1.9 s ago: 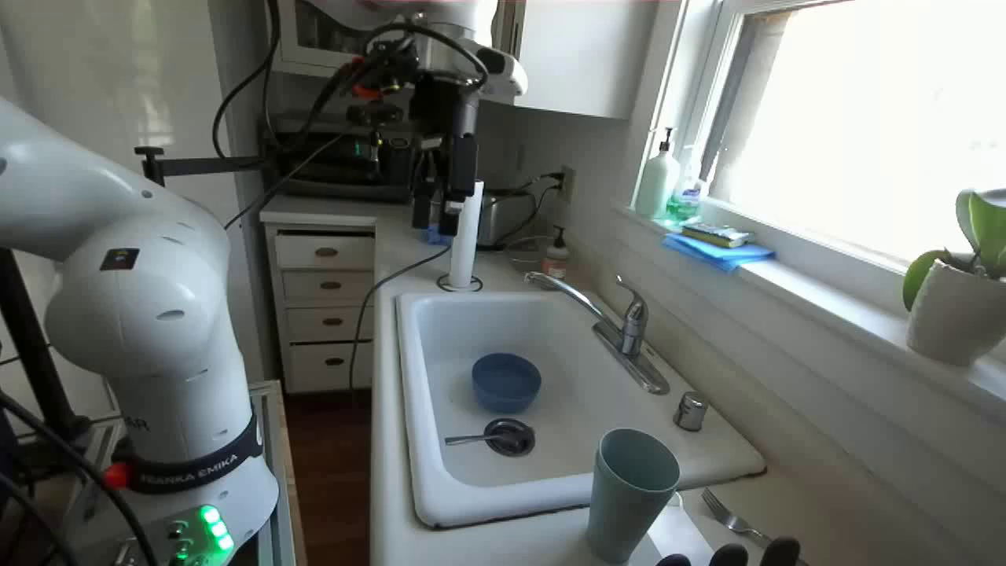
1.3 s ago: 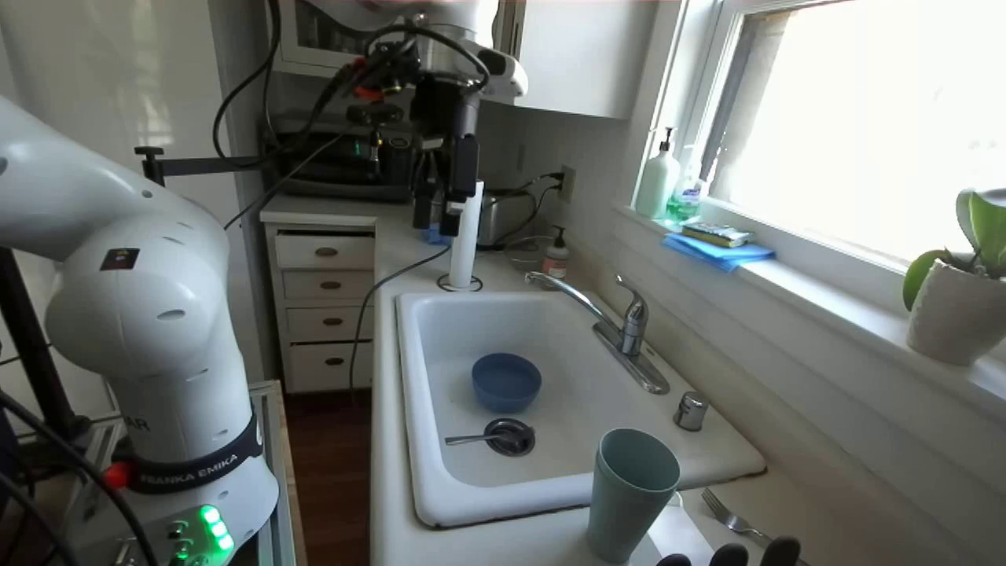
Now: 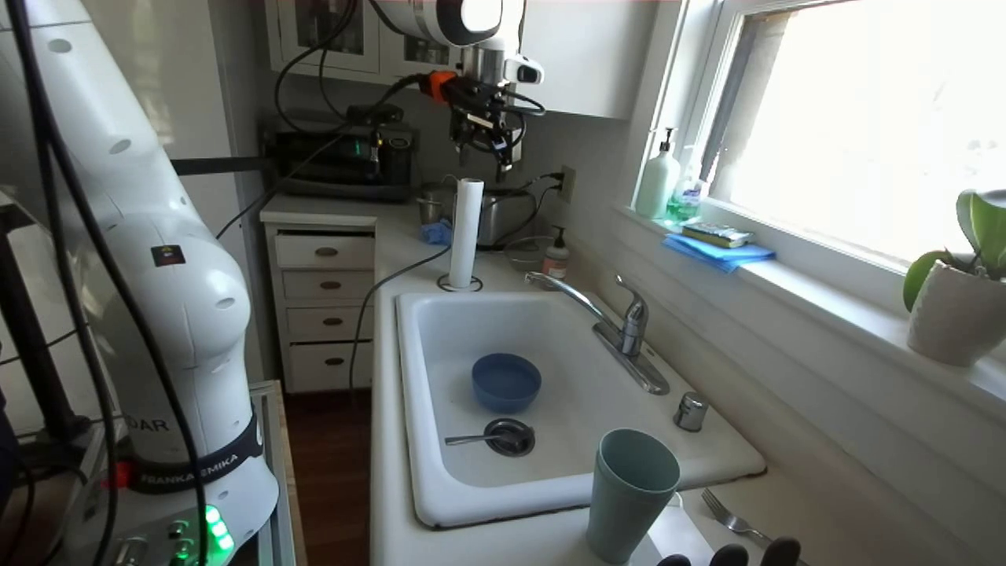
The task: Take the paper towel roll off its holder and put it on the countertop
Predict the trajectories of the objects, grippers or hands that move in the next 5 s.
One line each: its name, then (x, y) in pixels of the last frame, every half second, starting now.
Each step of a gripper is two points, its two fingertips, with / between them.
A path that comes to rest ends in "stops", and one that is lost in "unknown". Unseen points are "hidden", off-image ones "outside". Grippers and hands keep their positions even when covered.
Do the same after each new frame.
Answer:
gripper: (502, 180)/(468, 166) (502, 179)/(470, 164) (500, 185)/(471, 167) (500, 186)/(476, 166) (499, 191)/(477, 170) (493, 196)/(472, 175) (491, 198)/(471, 177) (493, 200)/(473, 178) (491, 201)/(476, 184) (486, 195)/(481, 190) (487, 185)/(487, 185)

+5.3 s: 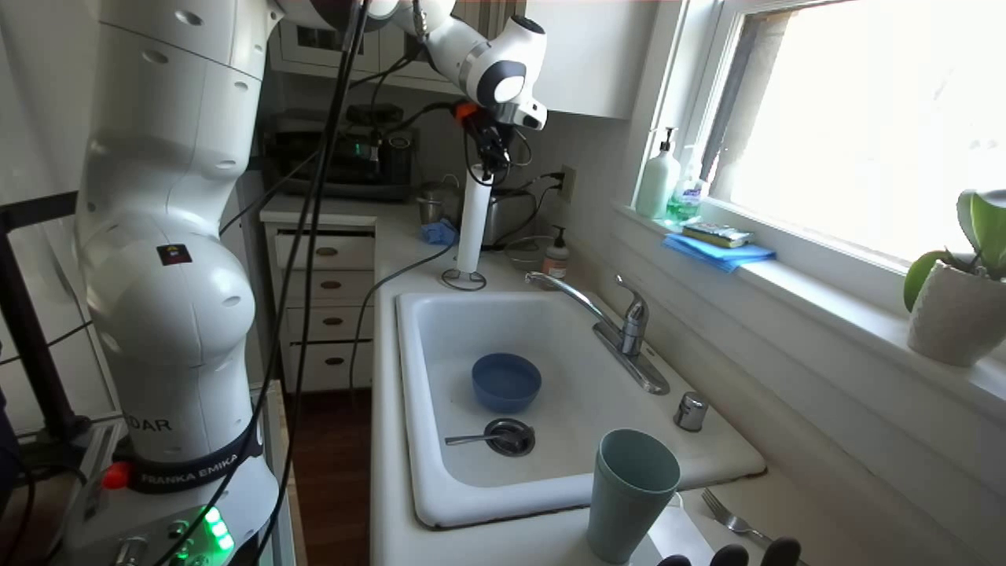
white paper towel roll: (473, 219) (478, 205) (478, 191) (477, 178) (476, 167) (475, 155) (475, 141) (476, 129) (478, 119) (483, 119) (494, 141)
gripper: (488, 178)/(488, 177) (491, 164)/(490, 164) (490, 150)/(490, 150) (487, 133)/(487, 133) (487, 121)/(487, 121) (485, 109)/(484, 109) (484, 94)/(484, 94) (482, 78)/(482, 77) (484, 71)/(483, 71) (489, 66)/(489, 66) (503, 91)/(503, 90)

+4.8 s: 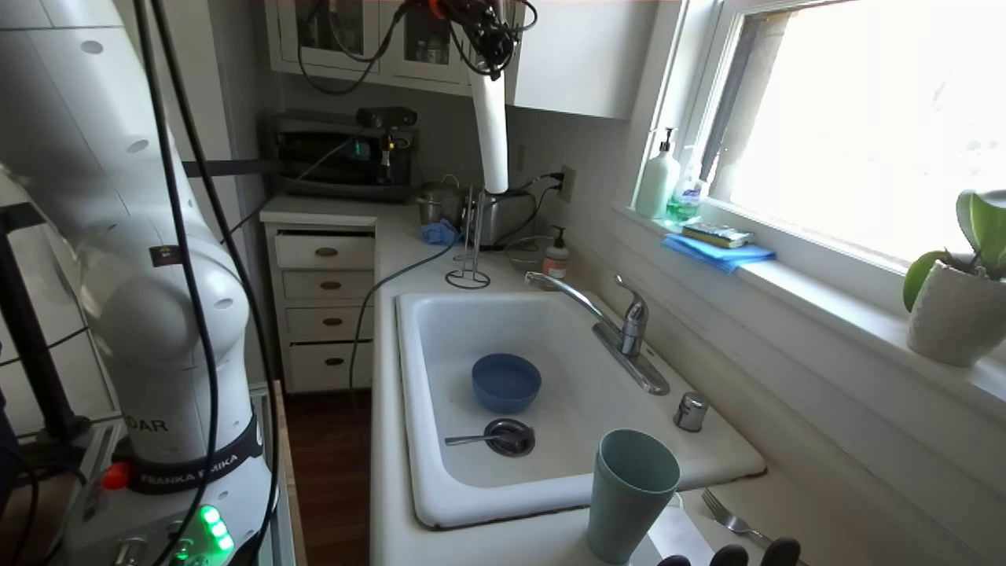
white paper towel roll: (490, 129) (499, 158) (503, 184) (506, 209) (505, 225) (503, 238) stops
gripper: (498, 78)/(498, 77) (509, 109)/(508, 109) (518, 138)/(517, 137) (520, 165)/(520, 164) (518, 185)/(517, 185) (517, 197)/(517, 197) (524, 203)/(516, 198) (533, 202)/(510, 188) stops

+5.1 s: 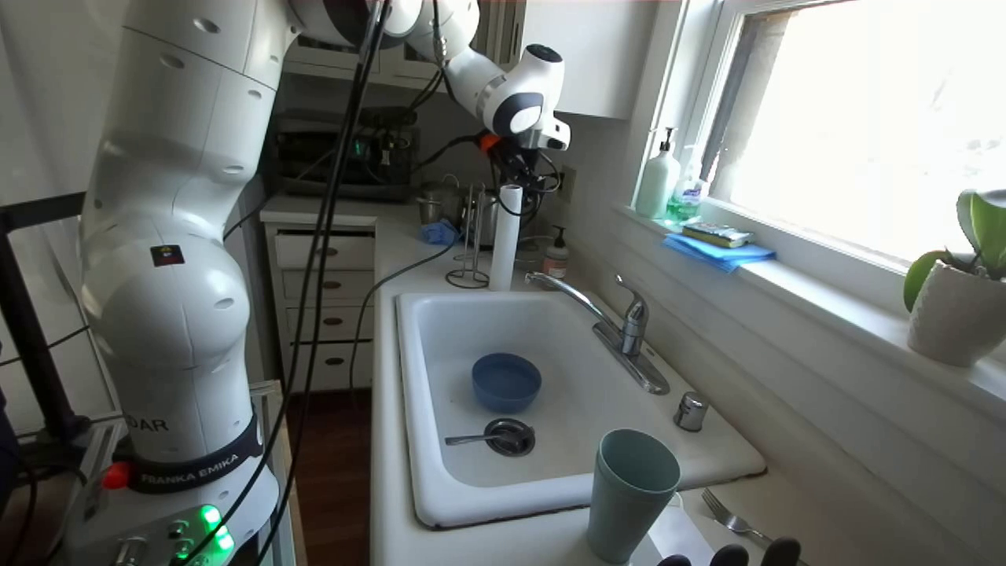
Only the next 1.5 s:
gripper: (527, 203)/(506, 182) (529, 199)/(507, 178) (529, 179)/(502, 159) (535, 186)/(505, 166)

